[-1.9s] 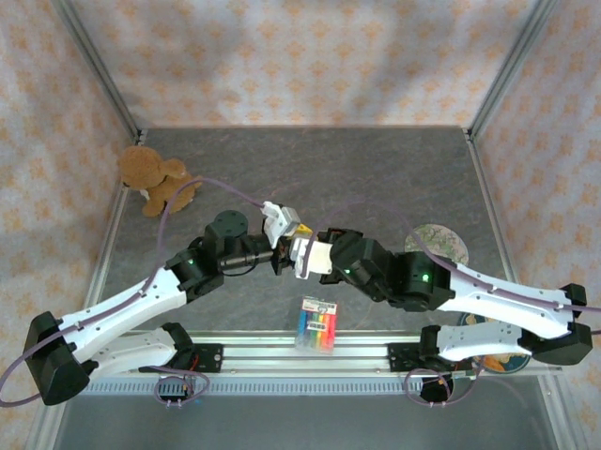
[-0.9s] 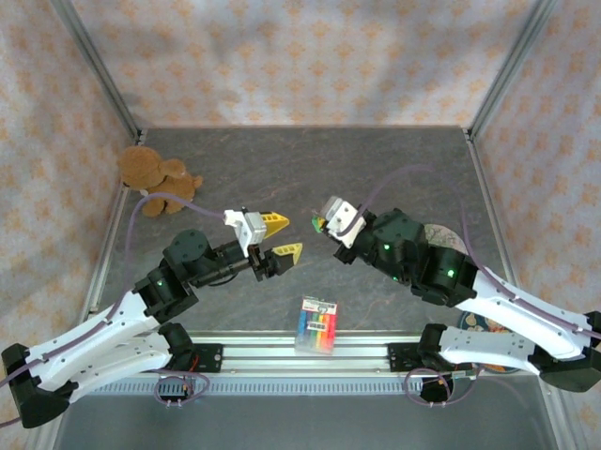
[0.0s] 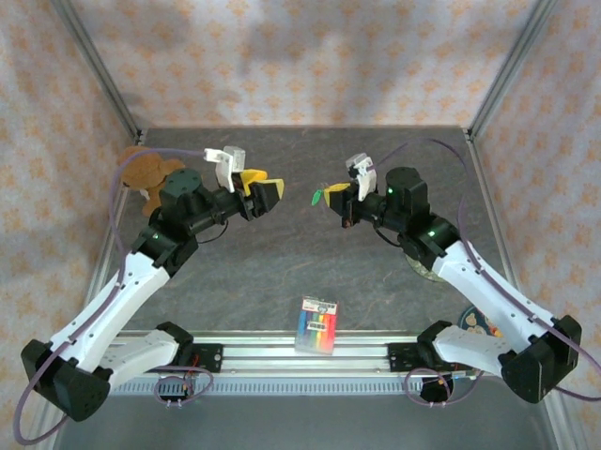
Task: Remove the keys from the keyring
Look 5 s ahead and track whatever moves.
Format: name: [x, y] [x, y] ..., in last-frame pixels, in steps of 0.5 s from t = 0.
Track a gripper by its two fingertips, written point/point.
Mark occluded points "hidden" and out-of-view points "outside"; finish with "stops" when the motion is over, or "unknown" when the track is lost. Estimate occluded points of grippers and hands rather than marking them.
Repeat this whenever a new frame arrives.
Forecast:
keyring with green tag: [317, 195] [311, 195] [310, 195] [307, 200] [309, 198] [310, 197] [312, 197] [312, 200] [310, 205] [307, 210] [309, 210]
small metal key: [326, 188] [319, 188] [318, 188] [317, 189] [318, 189] [320, 190] [322, 193] [326, 195] [324, 197] [321, 200] [320, 202]
robot's left gripper: [266, 174]/[282, 182] [291, 181]/[297, 186] [298, 181]/[303, 186] [305, 187]/[309, 193] [309, 188]/[312, 192] [310, 188]/[311, 189] [310, 188]/[310, 188] [308, 184]/[309, 186] [303, 186]/[307, 192] [308, 191]/[311, 198] [311, 198]/[312, 201]
robot's right gripper: [326, 192]/[326, 192] [321, 191]/[321, 191] [318, 192]/[318, 192] [317, 193]/[317, 193] [318, 193]/[318, 193] [320, 193]/[320, 193] [324, 198]/[324, 198] [326, 197]/[326, 197] [324, 200]/[324, 200] [321, 205]/[321, 205] [320, 206]/[320, 206]

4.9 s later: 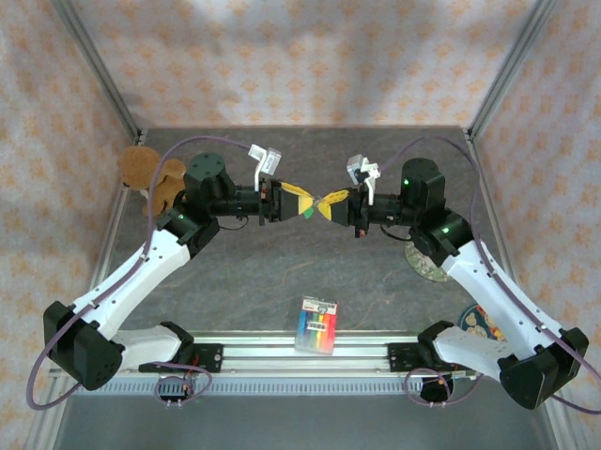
keyring with green tag: [309, 210] [308, 209] [307, 210] [303, 212] [300, 217] stops
small metal key: [320, 202] [321, 202] [319, 203] [315, 205] [312, 209] stops
robot's left gripper: [310, 197]/[312, 201] [312, 196]/[312, 197] [309, 191]/[309, 191] [295, 183]/[298, 188] [296, 194]/[300, 202] [299, 205]/[303, 212] [301, 209]/[301, 211] [301, 203]/[301, 203] [296, 188]/[298, 191] [293, 190]/[297, 197] [297, 206]/[300, 214]
robot's right gripper: [320, 205]/[320, 205] [322, 205]/[322, 205] [321, 204]/[321, 204] [318, 209]/[318, 209] [312, 213]/[312, 213] [309, 216]/[309, 216] [309, 217]/[309, 217] [314, 215]/[314, 215] [315, 213]/[315, 213] [312, 214]/[312, 214] [310, 217]/[310, 217]

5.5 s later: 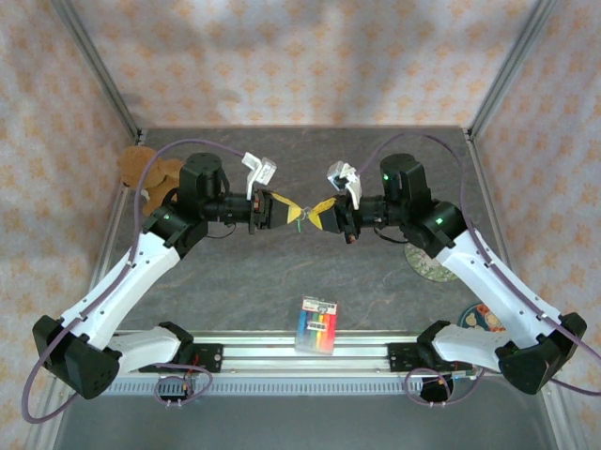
robot's left gripper: [300, 210]/[300, 211] [302, 203]/[302, 203] [297, 193]/[300, 198] [295, 199]/[299, 206] [300, 210]/[302, 214] [302, 213]/[302, 213] [304, 207]/[304, 207] [303, 203]/[305, 205] [299, 202]/[303, 210] [302, 214]/[306, 220] [303, 214]/[305, 217]

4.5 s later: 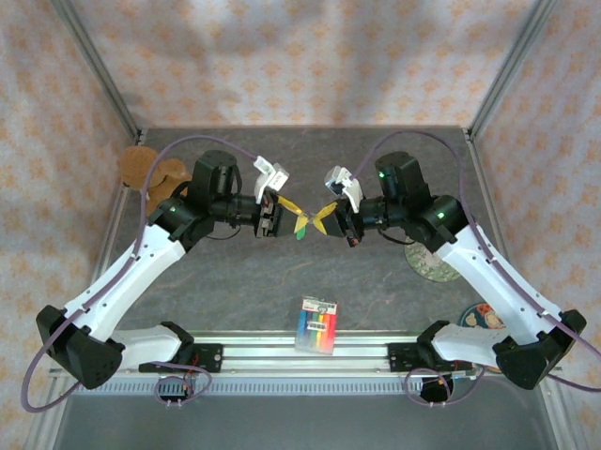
keyring with green tag: [302, 228] [303, 226] [307, 225] [310, 223] [316, 224] [317, 224] [315, 221] [314, 220] [313, 221] [314, 218] [316, 216]
small metal key: [315, 218] [315, 218] [318, 218] [322, 217] [324, 217] [325, 217] [323, 214] [324, 213] [323, 212] [326, 214] [330, 217]
robot's left gripper: [302, 214]/[306, 220] [303, 214]/[305, 217] [306, 212]/[306, 212] [309, 206]/[309, 206] [310, 202]/[310, 202] [304, 197]/[309, 202] [306, 204]/[311, 211] [311, 210]/[313, 216] [312, 208]/[315, 215] [314, 210]/[314, 210] [315, 205]/[315, 205]
robot's right gripper: [316, 221]/[316, 221] [316, 222]/[316, 222] [319, 221]/[319, 221] [323, 220]/[323, 220] [325, 219]/[325, 219] [327, 220]/[327, 220] [323, 217]/[323, 217] [324, 215]/[324, 215] [323, 215]/[323, 215] [324, 214]/[324, 214] [330, 218]/[330, 218]

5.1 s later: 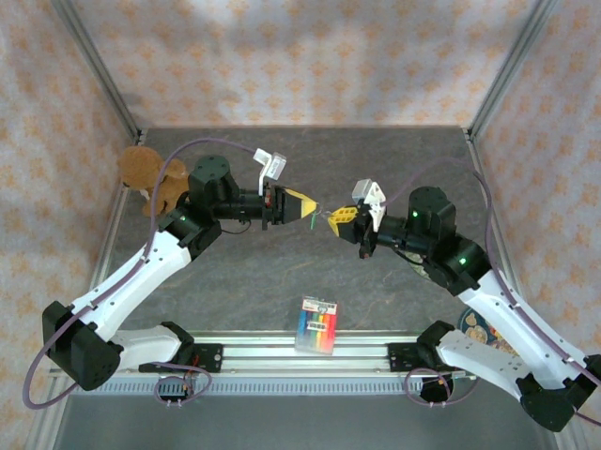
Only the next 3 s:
keyring with green tag: [315, 217] [301, 210] [280, 235] [272, 233] stops
small metal key: [330, 217] [338, 220] [342, 231] hidden hidden hidden [363, 226]
robot's left gripper: [315, 205]/[315, 205] [299, 198]/[299, 198] [278, 225]/[278, 225] [261, 218]/[273, 218] [248, 212]/[262, 212] [245, 221]/[262, 221] [200, 207]/[236, 205]
robot's right gripper: [330, 218]/[330, 218] [339, 222]/[339, 222] [343, 233]/[343, 233] [347, 232]/[347, 232] [355, 217]/[355, 217] [360, 214]/[370, 217] [391, 188]/[426, 197]

